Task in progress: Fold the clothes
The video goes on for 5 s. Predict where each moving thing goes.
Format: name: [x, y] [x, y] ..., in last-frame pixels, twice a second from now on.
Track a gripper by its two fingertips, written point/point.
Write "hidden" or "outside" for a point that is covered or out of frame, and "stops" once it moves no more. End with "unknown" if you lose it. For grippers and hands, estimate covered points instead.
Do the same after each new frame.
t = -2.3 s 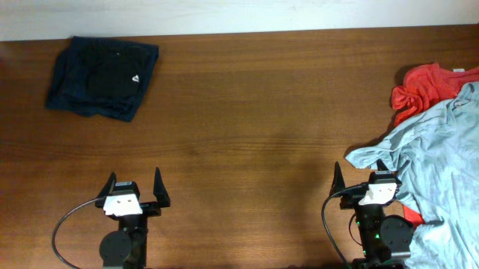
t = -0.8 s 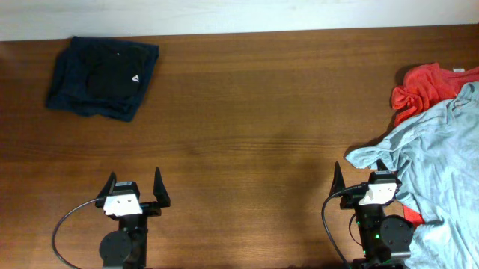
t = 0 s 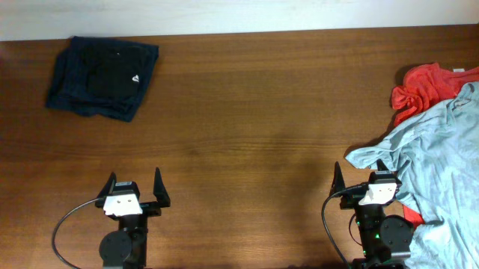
robot's right gripper: [338, 163]/[377, 161] [335, 162]/[374, 158] [370, 141]/[415, 145] [350, 76]/[391, 83] [400, 113]/[427, 133] [403, 124]/[425, 145] [403, 123]/[422, 143] [408, 128]/[416, 137] [406, 123]/[418, 137] [403, 114]/[417, 127] [400, 121]/[417, 136]

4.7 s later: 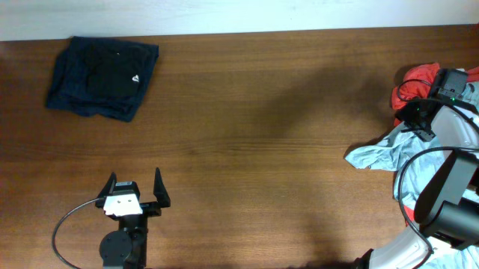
light blue t-shirt: [440, 170] [440, 170] [440, 170] [440, 170] [439, 168] [437, 165] [434, 162] [404, 163] [366, 164] [328, 166] [320, 166]
robot's right gripper: [404, 115]/[418, 128] [399, 123]/[416, 138] [383, 124]/[400, 138] [381, 131]/[396, 143] [392, 139]/[392, 139] [413, 113]/[413, 113] [402, 71]/[402, 72] [301, 50]/[301, 50] [195, 104]/[195, 104] [158, 111]/[158, 111] [157, 114]/[157, 114]

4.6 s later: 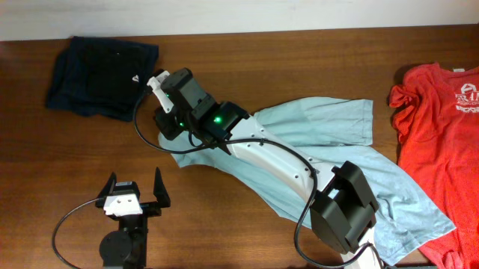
robot's left gripper: [115, 173]/[156, 169] [115, 173]/[156, 169] [120, 165]/[162, 166] [151, 162]/[187, 170] [168, 155]/[197, 160] [176, 152]/[176, 152] [179, 154]/[179, 154] [183, 152]/[183, 152] [184, 152]/[184, 152] [184, 152]/[184, 152] [180, 157]/[180, 157]
robot's right gripper: [156, 113]/[157, 113] [157, 114]/[157, 114] [158, 115]/[158, 115] [164, 108]/[164, 108] [166, 109]/[166, 109] [171, 106]/[171, 106] stops

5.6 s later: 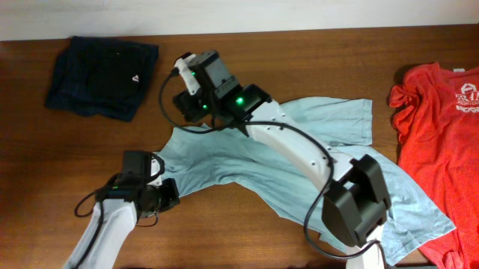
light blue t-shirt: [311, 167] [310, 167] [308, 168] [306, 168] [301, 169] stops
robot's left gripper: [172, 196]/[172, 196] [157, 175]/[157, 175] [160, 168]/[160, 168] [154, 171]/[154, 171] [148, 201]/[148, 201] [156, 128]/[156, 128] [204, 100]/[204, 100] [243, 116]/[243, 116] [260, 85]/[260, 85] [256, 103]/[256, 103] [247, 116]/[247, 116]
robot's right gripper: [178, 100]/[196, 89] [243, 84]/[264, 77] [314, 89]/[336, 90] [318, 90]/[342, 92] [318, 94]/[343, 96] [323, 101]/[348, 101] [376, 114]/[406, 121] [376, 116]/[414, 128] stops

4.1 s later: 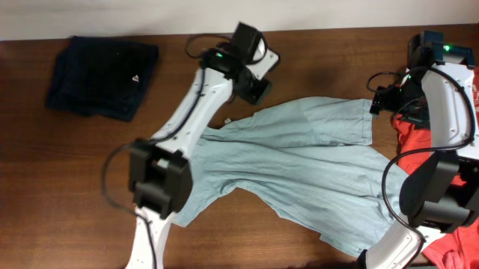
light blue t-shirt: [298, 169] [298, 169] [298, 169] [298, 169] [298, 169] [298, 169] [298, 169] [297, 169] [295, 167] [286, 162] [274, 156]
robot's left gripper: [259, 94]/[259, 94] [255, 108]/[255, 108] [246, 117]/[246, 117] [245, 121]/[245, 121] [251, 113]/[251, 113] [251, 119]/[251, 119] [250, 119]/[253, 121] [248, 123]/[253, 126] [244, 111]/[248, 114] [229, 96]/[233, 98] [182, 84]/[187, 85]

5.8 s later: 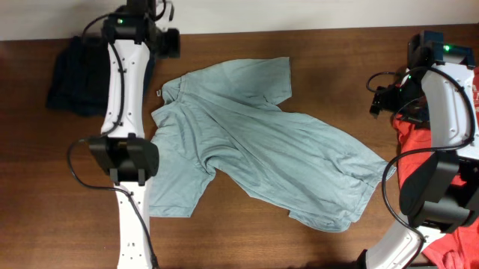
robot's left gripper: [171, 45]/[183, 45] [252, 56]/[252, 56] [264, 82]/[264, 82] [264, 91]/[264, 91] [271, 77]/[271, 77] [257, 56]/[257, 56] [234, 8]/[248, 11] [152, 13]/[197, 13] [138, 32]/[185, 33] stops
robot's right gripper: [376, 116]/[414, 128] [376, 116]/[414, 128] [376, 116]/[414, 128] [376, 116]/[414, 128] [376, 116]/[414, 128] [376, 116]/[414, 128] [376, 116]/[414, 128] [376, 109]/[414, 120] [366, 120]/[374, 122] [348, 143]/[348, 143] [350, 143]/[350, 143]

